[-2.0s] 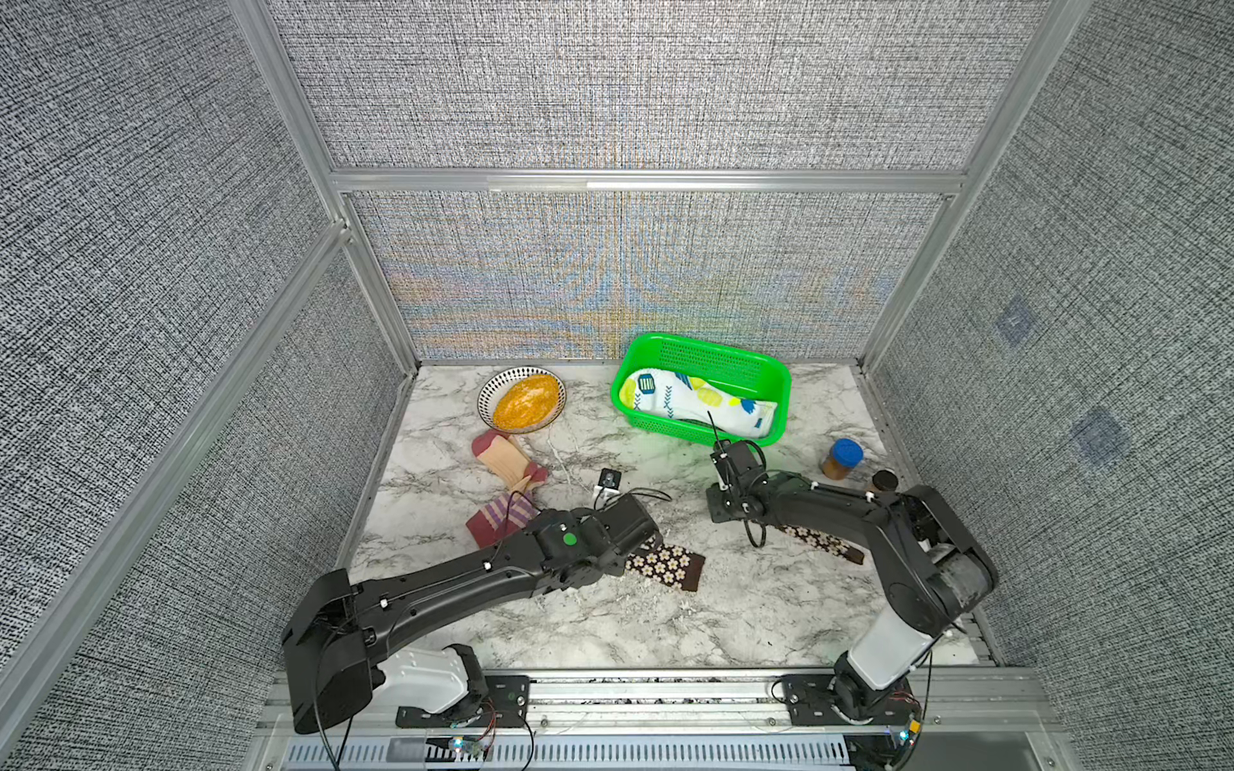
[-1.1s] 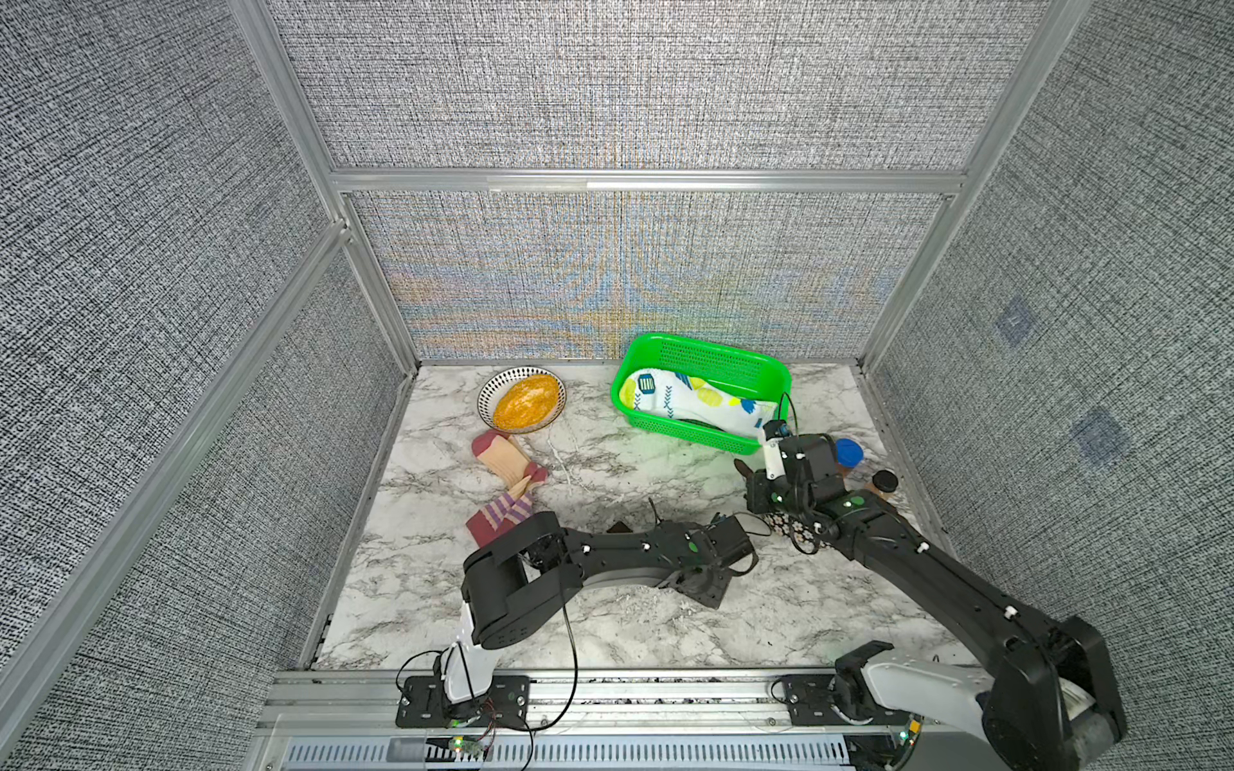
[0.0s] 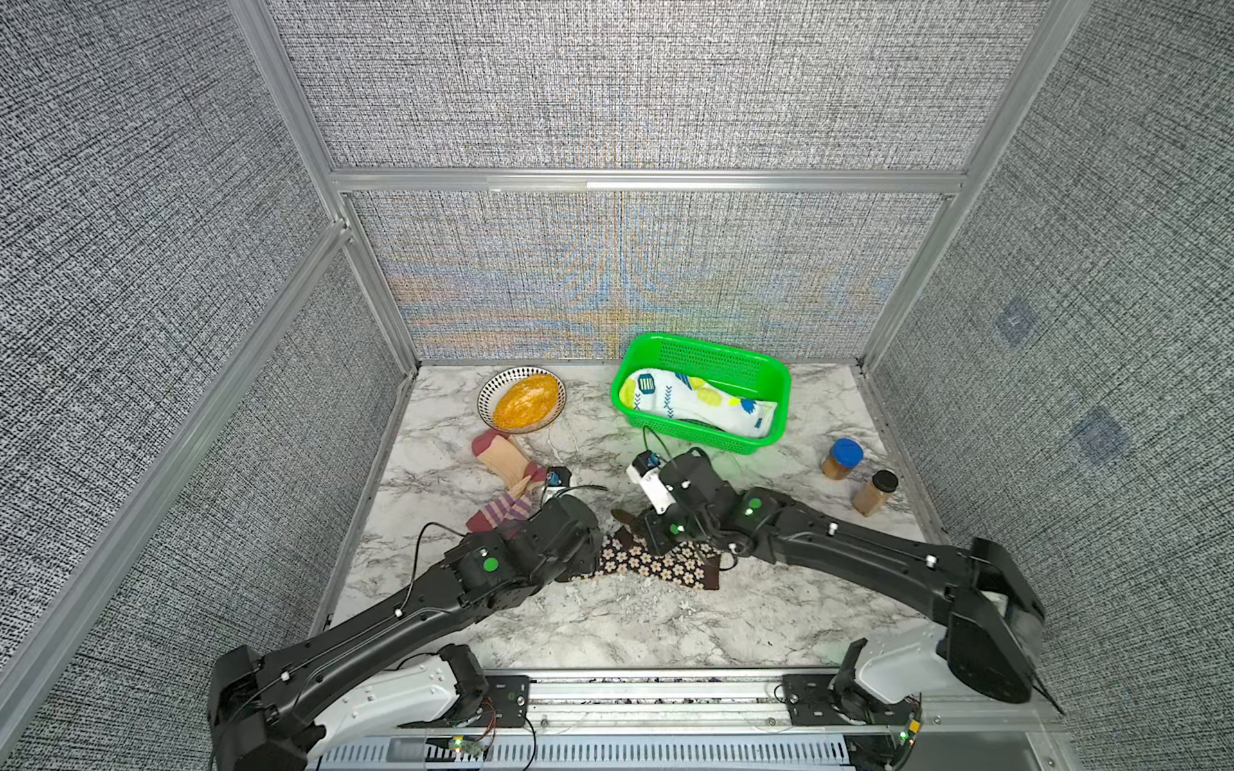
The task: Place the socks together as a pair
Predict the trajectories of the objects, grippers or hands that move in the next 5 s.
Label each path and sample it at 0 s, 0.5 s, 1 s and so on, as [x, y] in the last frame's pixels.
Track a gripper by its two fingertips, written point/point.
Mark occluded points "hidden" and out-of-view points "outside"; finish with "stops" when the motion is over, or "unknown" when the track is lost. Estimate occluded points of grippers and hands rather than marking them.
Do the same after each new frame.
brown daisy-patterned sock: [648, 559] [648, 559] [648, 559] [648, 559] [648, 559] [648, 559] [648, 559] [648, 559] [653, 554] [666, 481] [674, 449]
brown daisy-patterned sock: [652, 538] [665, 561] [665, 561] [672, 550] [664, 540] [649, 545] [649, 551] [650, 553] [655, 550] [667, 477] [674, 445]
robot's left gripper: [566, 532]/[600, 534] [590, 560]/[621, 561] [591, 611]/[620, 613] [611, 605]/[617, 606] [591, 558]/[593, 558] [563, 546]/[565, 546] [554, 570]/[571, 571] [544, 575]/[581, 573] [578, 559]/[580, 559] [600, 493]/[603, 493] [640, 388]/[642, 388]
robot's right gripper: [634, 525]/[636, 523] [686, 500]/[715, 495] [719, 523]/[741, 522] [725, 527]/[725, 527] [712, 510]/[712, 510] [702, 525]/[702, 525] [699, 556]/[717, 555] [693, 563]/[719, 563] [697, 558]/[698, 558] [703, 476]/[704, 476] [739, 397]/[740, 398]

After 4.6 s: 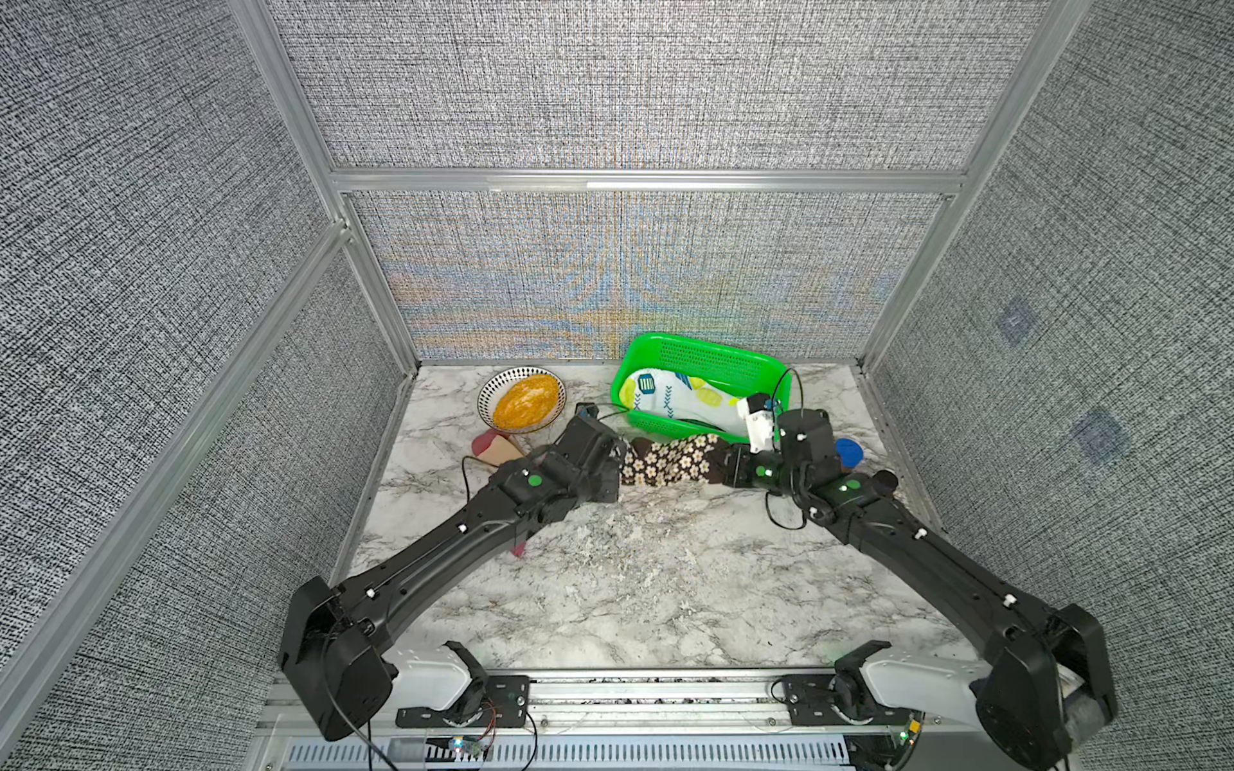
brown daisy-patterned sock: [669, 465] [675, 445] [681, 426] [686, 407] stops
brown daisy-patterned sock: [669, 461] [675, 441] [681, 422] [686, 403] stops
tan and maroon striped sock: [511, 486] [511, 486] [511, 486] [511, 486] [511, 486] [511, 486] [521, 485] [560, 516] [613, 530] [607, 524] [596, 528]
robot's left gripper: [601, 471]/[604, 471] [648, 378]/[650, 378] [637, 393]/[658, 396] [584, 390]/[631, 392] [514, 476]/[549, 470] [528, 469]/[548, 469] [524, 453]/[526, 453] [531, 453]/[533, 453] [649, 482]/[651, 482] [592, 512]/[594, 511] [559, 523]/[588, 513]
robot's right gripper: [709, 455]/[711, 455] [743, 394]/[744, 395] [736, 397]/[754, 402] [713, 392]/[746, 392] [665, 482]/[694, 473] [664, 489]/[692, 479] [668, 487]/[696, 476] [669, 487]/[698, 475] [698, 498]/[728, 490] [670, 553]/[697, 542] [631, 567]/[657, 553]

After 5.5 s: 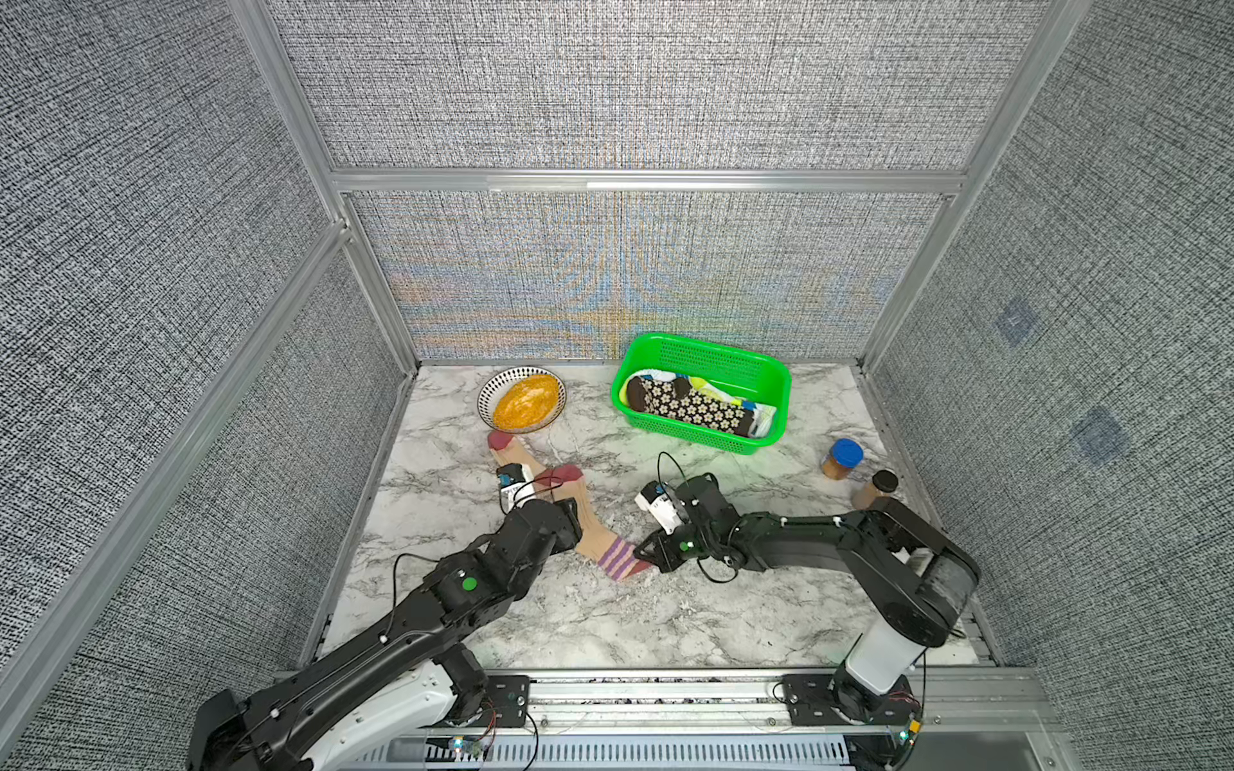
tan and maroon striped sock: [596, 528] [627, 507] [629, 463] [611, 515] [612, 546] [624, 556] [632, 558] stops
tan and maroon striped sock: [524, 490] [524, 490] [524, 490] [524, 490] [524, 490] [524, 490] [524, 490] [524, 490] [526, 482] [593, 497] [617, 444]
robot's left gripper: [544, 512]/[574, 502] [534, 510]/[566, 504] [510, 507]/[542, 501] [506, 514]/[538, 508] [522, 522]/[553, 517] [525, 528]/[556, 524] [523, 525]/[557, 518] [517, 531]/[548, 525] [543, 520]/[544, 520] [601, 483]/[602, 483] [617, 412]/[618, 412]
robot's right gripper: [634, 554]/[637, 552] [668, 503]/[669, 502] [631, 424]/[632, 423] [648, 542]/[649, 540] [674, 538]/[675, 537] [676, 566]/[689, 538] [666, 548]/[694, 520] [654, 559]/[679, 535] [661, 555]/[687, 532] [677, 518]/[705, 503] [698, 500]/[725, 492]

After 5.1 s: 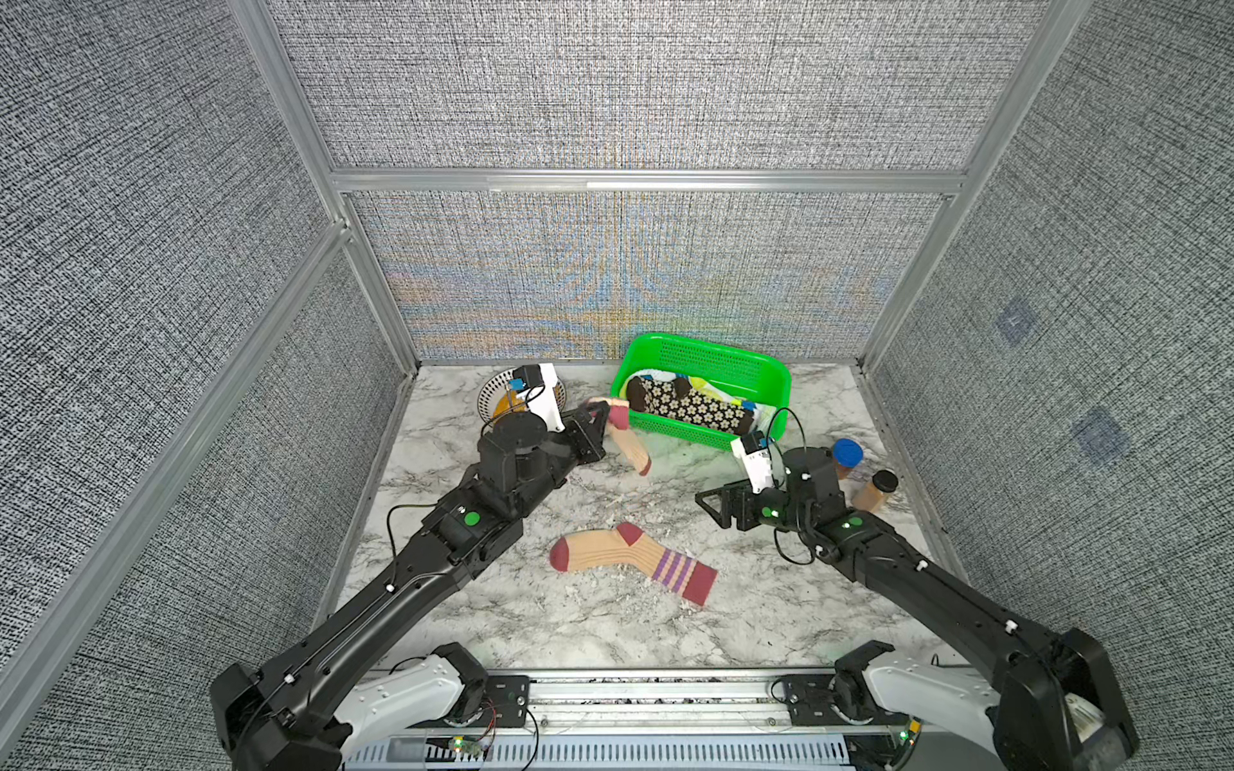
tan and maroon striped sock: [634, 559] [634, 559] [634, 559] [634, 559] [634, 559] [634, 559] [634, 559] [635, 558] [636, 556] [638, 554] [655, 508]
tan and maroon striped sock: [619, 430] [639, 482] [600, 507] [631, 526] [645, 534] [647, 539] [647, 537] [646, 539] [644, 543] [641, 548] [656, 505]
robot's left gripper: [607, 407]/[608, 406] [653, 503]/[654, 503] [587, 471]/[588, 471] [681, 522]/[683, 523] [642, 501]/[690, 515] [560, 541]/[598, 539] [584, 544]/[585, 544] [578, 508]/[579, 508] [551, 539]/[574, 538] [565, 545]/[583, 544] [612, 466]/[615, 466]
robot's right gripper: [697, 497]/[724, 489] [699, 506]/[726, 497] [702, 502]/[729, 492] [727, 498]/[757, 494] [724, 524]/[753, 526] [713, 541]/[740, 541] [721, 539]/[722, 539] [711, 534]/[713, 534] [698, 575]/[721, 577] [684, 577]/[698, 579] [703, 483]/[706, 484]

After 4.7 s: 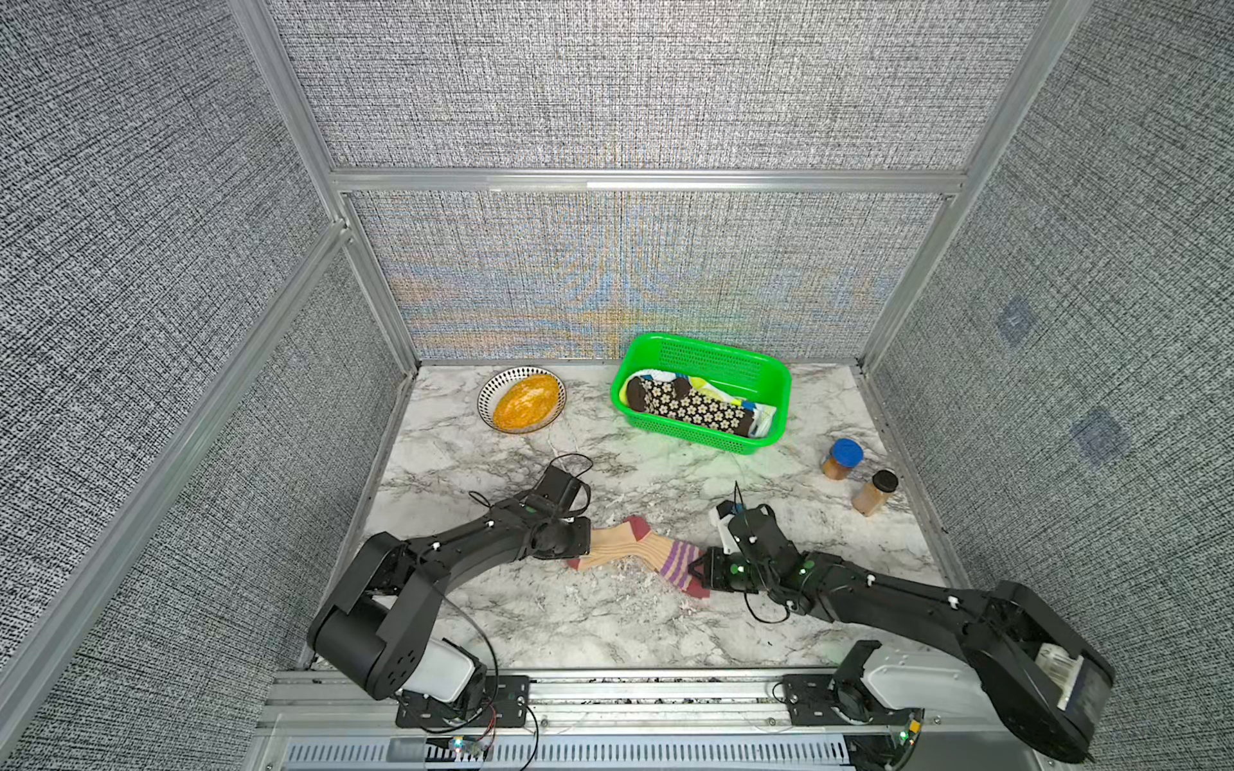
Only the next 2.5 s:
tan and maroon striped sock: [638, 553] [666, 478] [694, 403] stops
tan and maroon striped sock: [640, 549] [667, 475] [694, 401] stops
robot's left gripper: [581, 544]/[583, 544] [631, 403]/[634, 403] [655, 382]/[657, 382] [597, 362]/[643, 363] [444, 478]/[496, 468] [448, 471]/[497, 464]
robot's right gripper: [691, 569]/[692, 569] [722, 431]/[725, 432] [742, 407]/[745, 408] [757, 402]/[796, 410] [793, 475]/[841, 480] [795, 465]/[843, 470]

